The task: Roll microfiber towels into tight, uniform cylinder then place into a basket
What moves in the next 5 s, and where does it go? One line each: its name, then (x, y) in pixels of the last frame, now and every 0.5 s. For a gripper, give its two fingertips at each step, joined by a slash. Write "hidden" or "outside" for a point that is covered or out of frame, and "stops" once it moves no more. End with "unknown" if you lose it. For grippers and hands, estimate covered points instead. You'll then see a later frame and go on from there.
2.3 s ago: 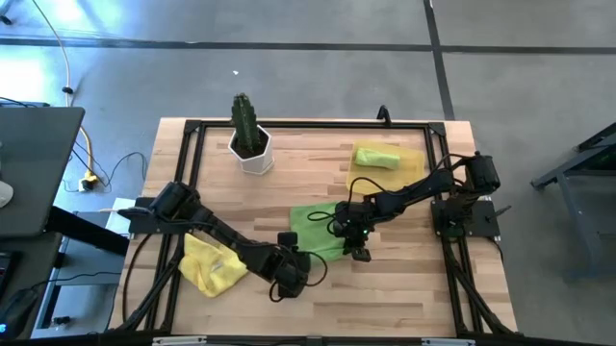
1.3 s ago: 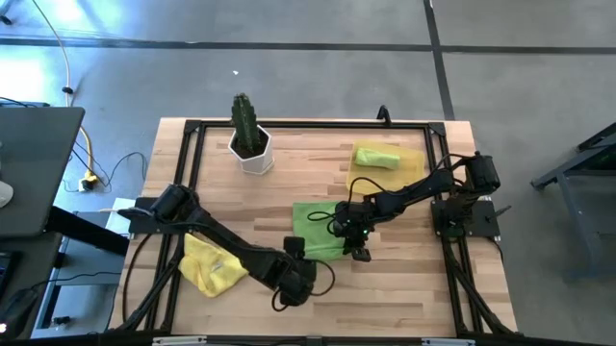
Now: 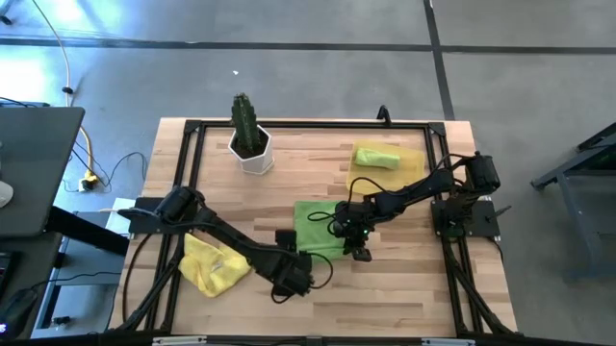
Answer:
robot's left gripper: (292, 253)/(292, 266) (304, 258)/(304, 271) (303, 252)/(303, 265) (302, 252)/(302, 265) (300, 251)/(300, 264) (302, 250)/(302, 263) (304, 255)/(304, 268) (303, 252)/(303, 263) (301, 266)/(301, 267) stops

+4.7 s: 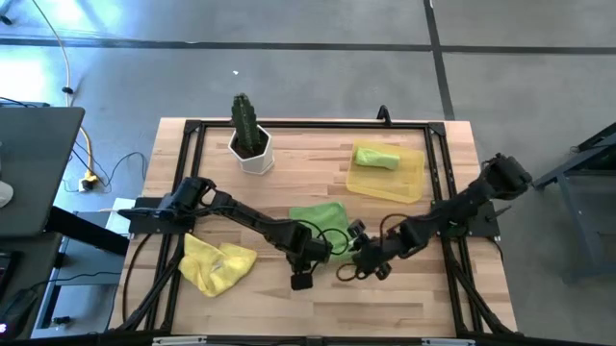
robot's left gripper: (303, 268)/(303, 268) (303, 268)/(303, 268) (302, 274)/(302, 275) (295, 266)/(295, 266) (294, 265)/(295, 270) (292, 269)/(292, 277) (294, 274)/(293, 285) (297, 266)/(296, 279) (294, 260)/(293, 273) (291, 262)/(291, 268) (294, 270)/(294, 270)
robot's right gripper: (351, 255)/(348, 250) (354, 260)/(349, 251) (350, 256)/(350, 256) (346, 263)/(346, 263) (342, 251)/(342, 251) (340, 251)/(340, 251) (340, 251)/(340, 251) (340, 251)/(340, 251) (340, 252)/(340, 252) (340, 253)/(340, 252) (346, 251)/(343, 246)

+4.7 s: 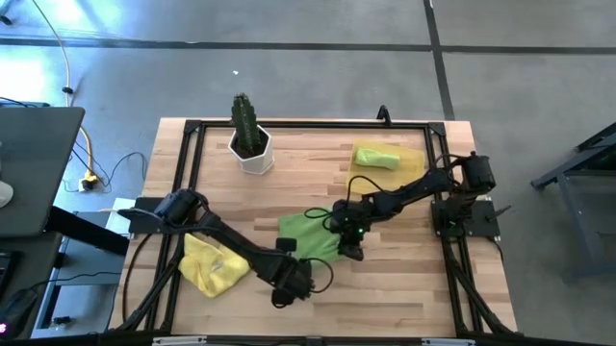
green microfiber towel: (311, 237) (314, 237) (316, 239) (318, 241) (319, 241) (319, 241) (317, 239) (321, 236) (326, 230) stops
robot's left gripper: (291, 268)/(291, 269) (293, 272)/(292, 272) (300, 276)/(300, 276) (307, 279)/(307, 280) (307, 279)/(307, 279) (308, 278)/(308, 279) (305, 275)/(305, 276) (298, 264)/(298, 269) (285, 231)/(286, 240) (288, 242)/(288, 250) (290, 240)/(290, 248)
robot's right gripper: (340, 254)/(340, 251) (351, 255)/(347, 250) (355, 252)/(353, 249) (357, 254)/(353, 247) (353, 253)/(347, 245) (349, 251)/(345, 244) (348, 248)/(347, 247) (347, 255)/(347, 255) (350, 249)/(350, 249) (348, 245)/(348, 245) (347, 243)/(347, 243)

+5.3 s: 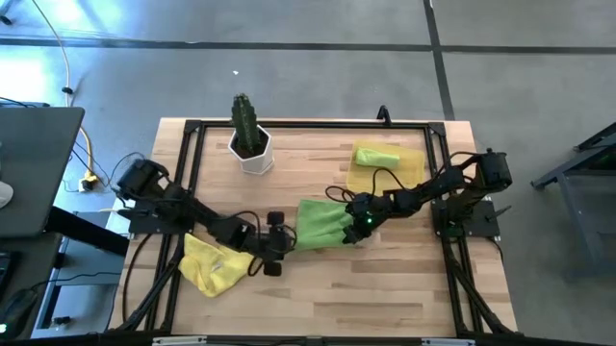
robot's left gripper: (295, 241)/(295, 249) (298, 241)/(297, 253) (303, 251)/(300, 263) (306, 244)/(304, 256) (309, 242)/(306, 253) (307, 239)/(305, 251) (305, 236)/(304, 248) (303, 236)/(303, 242) (301, 246)/(301, 246) stops
robot's right gripper: (347, 243)/(347, 243) (347, 243)/(347, 243) (347, 243)/(347, 243) (347, 244)/(347, 244) (347, 244)/(347, 244) (347, 244)/(347, 244) (347, 244)/(347, 244) (346, 244)/(346, 244) (349, 249)/(346, 242) (348, 243)/(345, 236) (350, 244)/(345, 231)

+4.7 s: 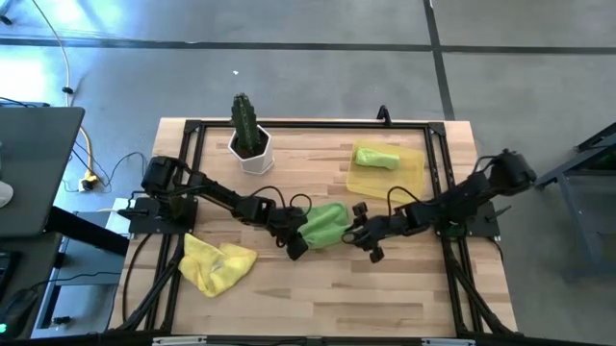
green microfiber towel: (322, 225) (322, 226) (323, 230) (328, 235) (332, 234) (336, 234) (335, 234) (335, 234) (330, 240) (326, 244) (324, 245)
robot's left gripper: (304, 245)/(304, 246) (306, 245)/(306, 245) (307, 251)/(307, 252) (308, 252)/(309, 254) (313, 231)/(313, 240) (313, 249)/(311, 258) (313, 237)/(312, 246) (312, 235)/(311, 243) (308, 253)/(308, 257) (300, 264)/(301, 264) (300, 263)/(301, 263)
robot's right gripper: (348, 241)/(344, 232) (350, 244)/(347, 232) (350, 240)/(350, 239) (352, 248)/(352, 248) (357, 251)/(357, 251) (358, 251)/(358, 251) (358, 251)/(358, 251) (357, 251)/(357, 250) (357, 250)/(357, 249) (356, 251)/(351, 243) (355, 254)/(350, 246)

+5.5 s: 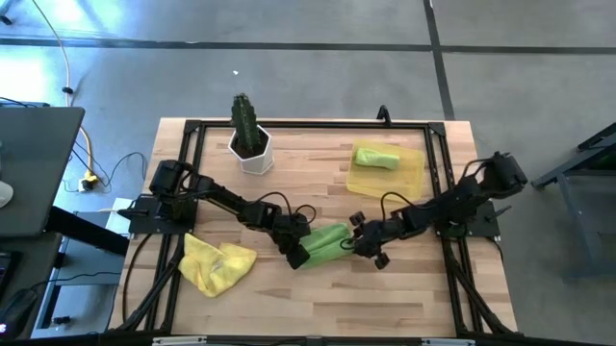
green microfiber towel: (322, 245) (325, 247) (328, 250) (329, 251) (328, 251) (330, 247) (331, 246) (329, 246) (328, 249) (330, 256) (331, 262)
robot's left gripper: (301, 263)/(301, 263) (302, 264)/(303, 265) (303, 262)/(304, 265) (309, 266)/(309, 273) (309, 260)/(308, 271) (306, 254)/(307, 264) (306, 254)/(308, 263) (308, 254)/(311, 263) (308, 258)/(311, 267) (307, 262)/(309, 271) (311, 267)/(309, 278)
robot's right gripper: (352, 252)/(347, 244) (350, 248)/(348, 243) (356, 258)/(356, 258) (355, 254)/(355, 254) (355, 253)/(355, 253) (357, 255)/(355, 251) (360, 258)/(353, 250) (355, 252)/(351, 244) (355, 255)/(352, 245) (353, 252)/(353, 252) (357, 262)/(357, 261)

